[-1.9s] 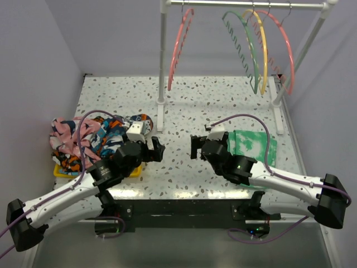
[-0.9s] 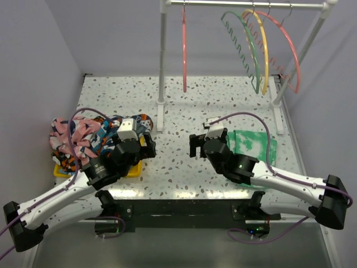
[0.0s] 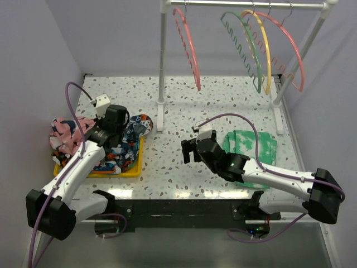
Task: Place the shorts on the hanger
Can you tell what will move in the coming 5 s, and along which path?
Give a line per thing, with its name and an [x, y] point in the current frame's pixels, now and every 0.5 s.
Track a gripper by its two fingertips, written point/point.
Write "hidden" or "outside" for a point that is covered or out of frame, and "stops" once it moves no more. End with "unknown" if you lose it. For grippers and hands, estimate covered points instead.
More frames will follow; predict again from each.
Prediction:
blue and orange patterned shorts: [122, 143] [117, 134] [123, 123] [127, 115] [127, 113] [138, 119] [168, 128] [176, 147] stops
robot's left gripper: [108, 127]/[110, 126] [102, 99]/[102, 99] [104, 75]/[104, 75] [107, 65]/[107, 65] [106, 64]/[106, 64] [95, 71]/[95, 71] [133, 102]/[133, 102] [158, 144]/[164, 146] [155, 158]/[158, 160] [160, 181]/[167, 183] [163, 163]/[170, 164]
robot's right gripper: [183, 150]/[201, 143] [177, 149]/[195, 141] [160, 144]/[175, 136] [114, 164]/[130, 152] [97, 158]/[110, 151] [151, 137]/[151, 137] [203, 108]/[204, 108] [212, 152]/[212, 152] [214, 155]/[215, 155] [212, 149]/[213, 149] [212, 148]/[213, 148]

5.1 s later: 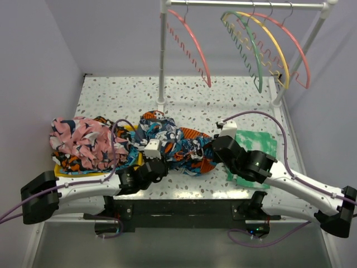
blue and orange patterned shorts: [175, 145] [178, 144] [202, 130] [199, 156] [200, 159] stops
robot's left gripper: [162, 162]/[168, 162] [170, 141]/[170, 141] [167, 81]/[167, 81] [155, 127]/[155, 127] [165, 140]/[165, 140] stops
robot's right gripper: [212, 148]/[213, 148] [218, 143]/[218, 143] [250, 102]/[250, 102] [215, 154]/[216, 153] [202, 158]/[218, 152] [193, 110]/[214, 105] [175, 71]/[197, 68] [183, 65]/[194, 63] [189, 55]/[197, 54] [188, 59]/[194, 58] [193, 56]/[195, 56]

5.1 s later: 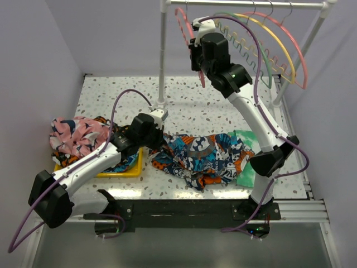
blue and orange patterned shorts: [201, 159] [201, 159] [201, 159] [201, 159] [200, 158] [200, 158] [198, 156] [191, 153] [182, 151] [179, 151] [173, 150]
pink plastic hanger: [191, 47] [197, 46] [206, 55] [216, 90] [211, 143] [207, 151] [202, 146] [192, 143] [180, 146] [175, 146] [161, 149]
robot's left gripper: [164, 142]/[164, 142] [164, 142]/[164, 142] [164, 142]/[164, 142] [162, 141]/[162, 141] [163, 131]/[163, 131] [163, 132]/[163, 132] [162, 130]/[162, 130] [159, 132]/[159, 132] [146, 130]/[146, 130] [146, 124]/[146, 124] [138, 129]/[143, 131]
robot's right gripper: [193, 55]/[194, 55] [198, 49]/[200, 49] [206, 61]/[208, 60] [222, 106]/[224, 106] [223, 156]/[224, 155] [220, 162]/[221, 161] [209, 160]/[211, 159] [193, 160]/[195, 158] [189, 160]/[190, 158] [186, 164]/[187, 163] [174, 165]/[175, 163]

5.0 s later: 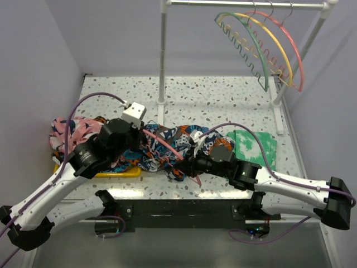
pink plastic hanger: [160, 149] [154, 148] [154, 148] [155, 147] [155, 149] [153, 151] [153, 149] [153, 141] [157, 132] stops
robot's left gripper: [138, 129]/[143, 131] [142, 132]/[152, 138] [154, 128]/[162, 132] [154, 132]/[155, 132] [152, 131]/[153, 132] [152, 131]/[153, 132] [150, 129]/[151, 130] [145, 119]/[146, 120] [144, 111]/[145, 111] [143, 111]/[144, 111] [141, 110]/[142, 110]
robot's right gripper: [174, 165]/[175, 164] [170, 166]/[171, 164] [169, 166]/[170, 165] [166, 165]/[170, 159] [186, 140]/[196, 138] [161, 163]/[171, 157] [180, 157]/[180, 157] [194, 152]/[194, 152] [196, 156]/[196, 156] [203, 153]/[203, 153] [205, 152]/[205, 152]

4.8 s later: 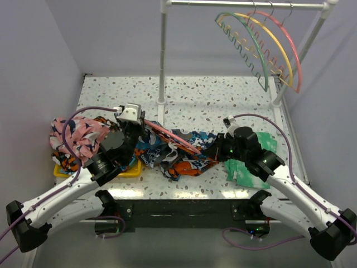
blue and orange patterned shorts: [169, 151] [170, 150] [171, 149] [171, 148] [172, 147] [173, 146] [172, 144] [180, 138] [194, 131] [200, 136] [187, 145]
pink plastic hanger: [157, 131] [156, 130] [156, 128] [155, 127] [155, 126] [155, 124] [156, 120] [165, 113] [180, 105] [188, 112] [176, 121]
robot's left gripper: [141, 110]/[142, 110] [140, 109]/[141, 109] [137, 108]/[138, 108] [135, 108]/[136, 108] [133, 106]/[134, 106] [132, 106]/[133, 106] [135, 102]/[136, 102] [148, 93]/[149, 93] [168, 76]/[169, 76] [182, 88]/[183, 88] [174, 94]/[175, 95]
robot's right gripper: [204, 153]/[204, 153] [206, 151]/[206, 151] [208, 148]/[208, 148] [211, 143]/[211, 143] [214, 137]/[214, 137] [215, 132]/[215, 132] [201, 130]/[201, 130] [190, 109]/[190, 109] [206, 84]/[206, 84] [196, 105]/[208, 102] [214, 138]/[224, 125]

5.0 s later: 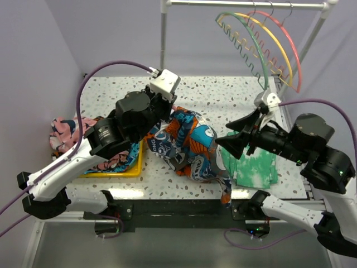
blue and orange patterned shorts: [187, 145] [182, 143] [180, 138] [176, 137] [175, 139] [179, 142] [184, 148] [189, 150] [194, 148] [198, 144] [205, 133]
pink plastic hanger: [176, 121] [171, 117] [169, 112] [169, 109] [172, 112] [174, 114] [182, 122] [192, 124] [201, 122] [211, 115] [212, 98]
robot's left gripper: [174, 94]/[176, 95] [164, 87]/[165, 88] [153, 80]/[154, 81] [155, 75]/[156, 75] [168, 82]/[169, 82] [170, 83]/[171, 84] [184, 96]/[185, 96] [192, 99]/[193, 99] [204, 100]/[206, 101] [196, 88]/[215, 100] [162, 79]/[188, 90]
robot's right gripper: [214, 138]/[224, 124] [209, 158]/[217, 148] [216, 146]/[216, 146] [211, 152]/[211, 152] [207, 154]/[207, 154] [217, 153]/[226, 143] [200, 137]/[213, 128] [205, 140]/[211, 136] [215, 139]/[216, 138] [223, 139]/[225, 138] [242, 115]/[245, 114]

